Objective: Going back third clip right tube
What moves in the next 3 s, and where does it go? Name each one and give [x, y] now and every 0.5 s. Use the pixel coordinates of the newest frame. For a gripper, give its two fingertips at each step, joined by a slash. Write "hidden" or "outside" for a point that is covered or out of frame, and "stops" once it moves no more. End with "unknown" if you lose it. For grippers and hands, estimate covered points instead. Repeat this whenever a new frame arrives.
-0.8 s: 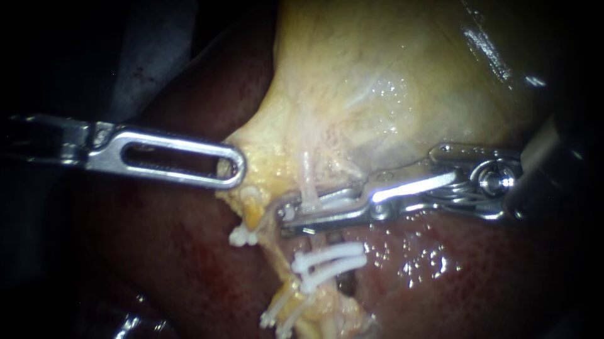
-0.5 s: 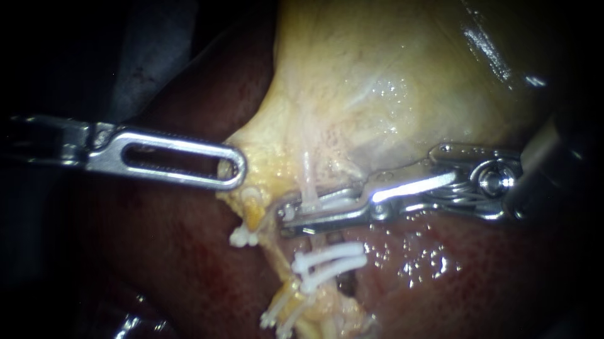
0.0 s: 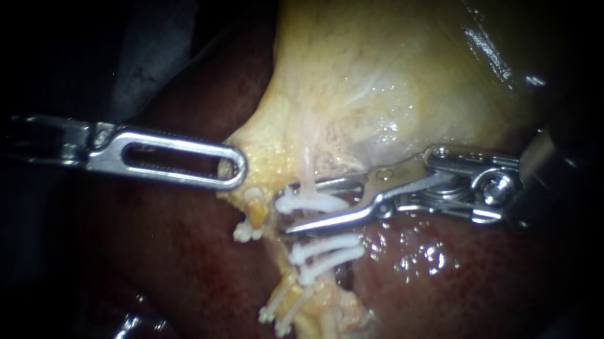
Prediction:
white surgical clip: [312, 202] [317, 204] [322, 205] [324, 208] [328, 210] [339, 209] [354, 208]
yellowish gallbladder: [389, 88] [389, 88] [389, 88] [390, 90] [392, 92] [400, 93] [410, 95]
left gripper: [246, 169]/[239, 172] [247, 169]/[239, 172] [247, 169]/[240, 172] [248, 171]/[240, 174] [251, 173]/[243, 176] [273, 184]/[265, 186] [306, 200]/[297, 202]
right gripper: [282, 192]/[285, 231] [308, 181]/[313, 224] [333, 169]/[342, 218] [376, 143]/[386, 199] [396, 134]/[407, 194] stops

